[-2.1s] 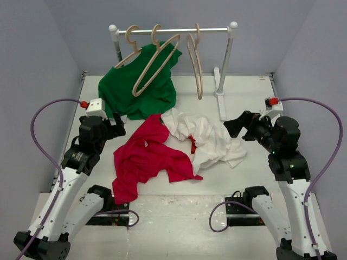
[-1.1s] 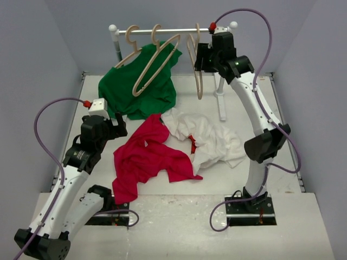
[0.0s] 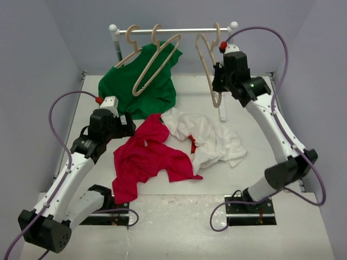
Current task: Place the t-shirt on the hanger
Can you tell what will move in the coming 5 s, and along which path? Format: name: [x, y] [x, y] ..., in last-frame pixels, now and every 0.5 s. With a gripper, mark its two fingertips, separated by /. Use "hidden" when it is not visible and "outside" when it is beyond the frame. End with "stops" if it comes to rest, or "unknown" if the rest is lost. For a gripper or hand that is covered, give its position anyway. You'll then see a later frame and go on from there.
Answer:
beige hanger: [211, 66] [225, 95] [224, 99] [222, 101] [220, 101] [218, 101] [216, 104] [213, 110] [218, 111] [222, 112] [223, 113]
red t-shirt: [150, 159] [150, 159] [150, 159] [150, 159] [150, 159] [150, 159] [150, 158] [151, 158] [153, 154] [156, 154] [158, 153]
robot's left gripper: [116, 128]/[135, 127] [141, 145]/[150, 146] [146, 138]/[156, 141] [151, 137]/[157, 144] [152, 134]/[155, 138] [150, 137]/[155, 143] [149, 135]/[150, 136] [159, 116]/[159, 116] [180, 129]/[184, 132] [176, 132]/[181, 135] [177, 136]/[181, 138]
robot's right gripper: [213, 83]/[214, 83] [232, 114]/[233, 114] [230, 121]/[230, 121] [229, 123]/[229, 123] [227, 124]/[227, 124] [226, 124]/[227, 124] [223, 125]/[224, 125] [222, 133]/[222, 132] [232, 134]/[233, 134] [231, 134]/[232, 134] [229, 136]/[229, 136]

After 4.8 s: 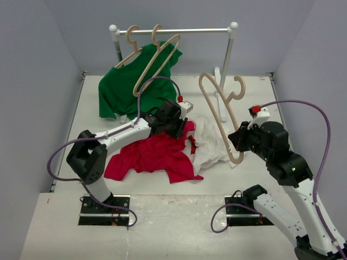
beige hanger: [224, 113] [220, 120] [215, 132] [210, 140] [203, 140] [192, 125] [188, 111] [187, 107] [190, 110] [180, 120] [176, 125]
red t-shirt: [157, 153] [157, 152] [157, 150] [156, 149] [156, 148] [158, 141] [162, 131] [164, 127] [165, 129] [162, 137] [161, 142]
robot's left gripper: [178, 133]/[181, 135] [179, 133]/[179, 133] [177, 116]/[177, 116] [174, 111]/[174, 111] [176, 112]/[176, 112] [175, 102]/[175, 102] [192, 113]/[192, 113] [193, 124]/[193, 124] [138, 52]/[162, 64] [174, 72]/[175, 103] [175, 115]/[174, 128]
robot's right gripper: [229, 135]/[230, 135] [228, 137]/[228, 137] [220, 154]/[221, 153] [220, 163]/[221, 163] [214, 161]/[215, 161] [200, 144]/[200, 144] [197, 133]/[198, 132] [200, 133]/[200, 133] [207, 123]/[207, 123] [205, 136]/[205, 135] [205, 138]/[205, 137]

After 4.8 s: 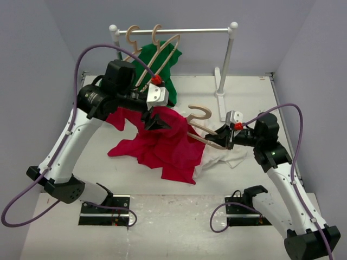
beige hanger: [176, 125] [177, 125] [173, 119] [172, 113] [176, 111] [176, 110] [173, 110] [172, 112] [180, 114] [187, 116] [191, 126]
red t-shirt: [160, 141] [161, 144] [159, 145] [158, 144] [160, 143] [160, 142] [163, 141] [166, 137] [172, 133] [179, 135] [187, 142]
robot's left gripper: [175, 107]/[172, 127] [177, 124]/[177, 124] [164, 119]/[164, 120] [164, 111]/[164, 112] [168, 110]/[169, 110] [168, 109]/[168, 109] [164, 111]/[164, 112] [162, 114]/[162, 114] [173, 116]/[173, 117] [178, 117]/[178, 117] [183, 125]/[183, 126]
robot's right gripper: [205, 137]/[205, 137] [206, 139]/[206, 138] [222, 118]/[240, 113] [189, 128]/[197, 130] [184, 126]/[190, 128] [196, 130]/[202, 132] [208, 122]/[209, 122] [228, 98]/[228, 98] [219, 95]/[219, 95] [210, 102]/[214, 100] [211, 116]/[221, 102]

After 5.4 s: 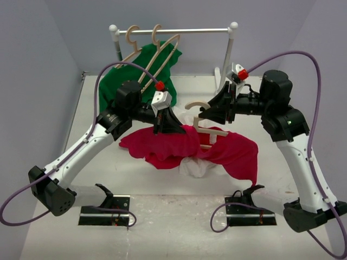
beige hanger: [194, 135] [199, 129] [207, 123] [210, 121] [213, 122] [213, 116] [209, 117] [206, 119] [199, 115] [195, 109] [220, 89]
red t-shirt: [194, 149] [195, 144] [197, 139] [197, 137] [195, 137] [200, 136] [200, 137] [197, 138] [192, 137] [188, 133] [203, 118]
robot's left gripper: [186, 131]/[186, 131] [162, 102]/[172, 123] [145, 110]/[161, 120] [142, 111]/[142, 111] [129, 111]/[129, 111] [131, 100]/[150, 107] [209, 83]/[208, 100] [215, 110]/[215, 110] [199, 101]/[199, 101] [198, 101]/[198, 101] [128, 42]/[145, 43]
robot's right gripper: [199, 114]/[200, 109] [212, 101]/[213, 101] [220, 101]/[220, 101] [223, 97]/[224, 96] [224, 99]/[224, 99] [226, 93]/[226, 93] [216, 97]/[217, 97] [215, 98]/[215, 97] [221, 128]/[226, 115] [218, 122]/[218, 122] [243, 108]/[244, 108]

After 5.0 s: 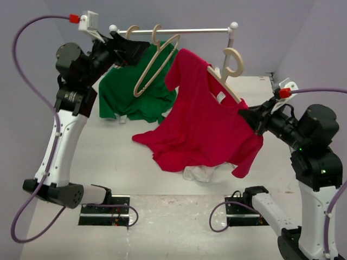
beige hanger: [218, 91] [222, 71] [213, 64] [216, 57] [207, 59] [203, 61] stops
beige hanger: [156, 61] [155, 60] [152, 61] [152, 62] [152, 61] [151, 61] [152, 62] [152, 59] [151, 55] [146, 72] [141, 101]
red t-shirt: [202, 119] [203, 105] [193, 105] [194, 109] [191, 108] [190, 108] [191, 106] stops
robot's left gripper: [134, 42]/[150, 44] [104, 78]/[126, 77] [108, 112]/[128, 112] [108, 120]/[128, 119] [106, 118]/[126, 118] [108, 118]/[128, 119] [116, 83]/[137, 86] [142, 78]/[149, 81] [144, 76]/[144, 76] [131, 103]/[132, 103] [132, 129]/[132, 129]
robot's right gripper: [241, 109]/[241, 109] [236, 75]/[237, 75] [222, 84]/[222, 84] [214, 65]/[215, 65] [205, 74]/[206, 74] [195, 73]/[210, 76] [238, 93]/[256, 98] [225, 114]/[238, 115] [225, 115]/[236, 115] [227, 125]/[239, 129] [211, 151]/[219, 153]

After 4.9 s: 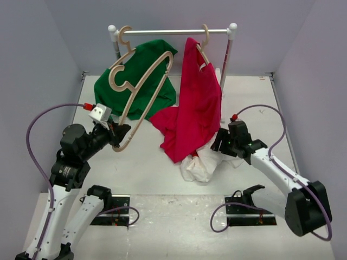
beige hanger: [139, 97] [143, 108] [142, 107] [142, 106] [144, 107] [145, 108] [146, 108] [145, 108] [142, 106] [127, 103] [110, 101]
red t-shirt: [191, 106] [188, 110] [181, 121] [182, 120] [184, 117] [184, 117] [184, 116] [184, 116] [183, 116] [184, 110] [185, 102]
white t-shirt: [212, 152] [206, 160] [195, 176] [195, 175] [196, 175] [197, 175] [198, 175] [199, 173] [199, 169] [193, 167] [186, 165]
robot's left gripper: [130, 126]/[130, 126] [132, 132]/[132, 132] [133, 132]/[133, 132] [133, 132]/[134, 132] [135, 133]/[135, 133] [135, 133]/[135, 133] [136, 134]/[136, 134] [137, 134]/[137, 134] [134, 132]/[134, 132] [107, 127]/[107, 127] [110, 131]/[110, 131]
robot's right gripper: [212, 147]/[223, 151] [206, 152]/[207, 152] [179, 178]/[190, 176] [199, 166]/[212, 165] [210, 164]/[210, 164] [213, 149]/[221, 150] [201, 151]/[212, 151] [202, 142]/[202, 142] [191, 136]/[191, 136] [163, 119]/[163, 119] [168, 132]/[175, 129]

